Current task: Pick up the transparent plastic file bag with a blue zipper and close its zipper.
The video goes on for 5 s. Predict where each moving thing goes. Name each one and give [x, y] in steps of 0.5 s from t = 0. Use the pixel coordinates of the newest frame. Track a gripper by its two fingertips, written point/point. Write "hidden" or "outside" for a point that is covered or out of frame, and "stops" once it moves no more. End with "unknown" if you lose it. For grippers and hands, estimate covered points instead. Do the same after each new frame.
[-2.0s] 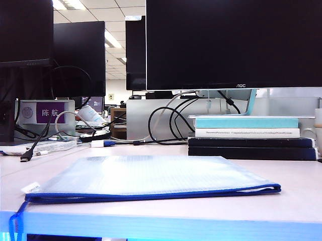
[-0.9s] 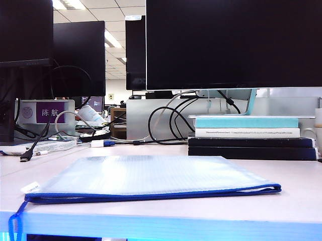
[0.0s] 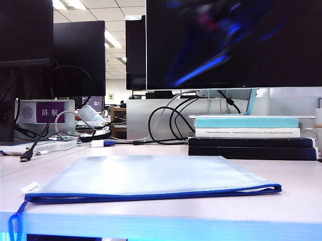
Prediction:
transparent file bag with blue zipper: [151, 178] [151, 178] [151, 178] [169, 155] [191, 127] [206, 104] [200, 101] [196, 99] [193, 98] [190, 98] [189, 87]
left gripper: outside outside outside outside outside [61, 40]/[82, 14] [94, 47]/[108, 24] [106, 44]/[113, 32] [111, 34]/[113, 30] [112, 24]/[114, 20] [112, 6]/[113, 5]
right gripper: [165, 84]/[175, 84] [84, 166]/[88, 159] [37, 206]/[40, 197] [65, 152]/[67, 148] [100, 94]/[103, 90] [127, 46]/[130, 43] [122, 39]/[125, 37] [119, 35]/[122, 33] [122, 38]/[130, 33] [131, 48]/[152, 38] [136, 39]/[146, 30]

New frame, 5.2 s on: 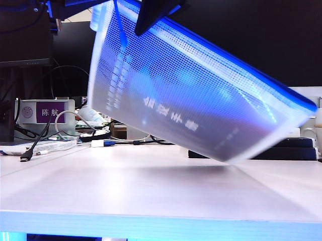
transparent file bag with blue zipper: [188, 83] [206, 89] [217, 74] [205, 73] [182, 76] [172, 75] [191, 65] [205, 66] [182, 76] [154, 66] [134, 73]
left gripper: [112, 1]/[113, 0] outside [120, 4]/[115, 0] outside outside [126, 11]/[128, 6] outside outside [145, 9]/[149, 5] outside outside
right gripper: [138, 36]/[144, 28] [157, 47]/[160, 43] [169, 7]/[172, 4] outside outside outside outside outside outside outside outside

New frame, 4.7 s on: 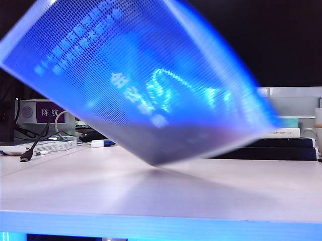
transparent file bag with blue zipper: [136, 67] [132, 78] [160, 80] [127, 81] [128, 83] [123, 80] [117, 83] [113, 73] [108, 66] [114, 68] [154, 176]
right gripper: outside outside outside outside outside outside outside [169, 11]/[172, 10] [189, 40]/[193, 38] [274, 103]/[278, 101] [291, 89]/[295, 88]

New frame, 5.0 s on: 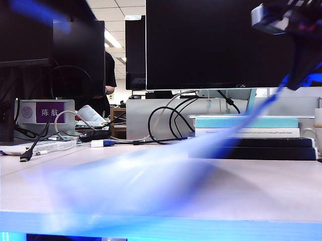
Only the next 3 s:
transparent file bag with blue zipper: [151, 176] [212, 189] stops
left gripper: [69, 29]/[96, 23] [78, 48]/[108, 37] outside outside outside outside outside
right gripper: [291, 90]/[295, 88] [284, 81]/[294, 83] outside outside outside outside outside

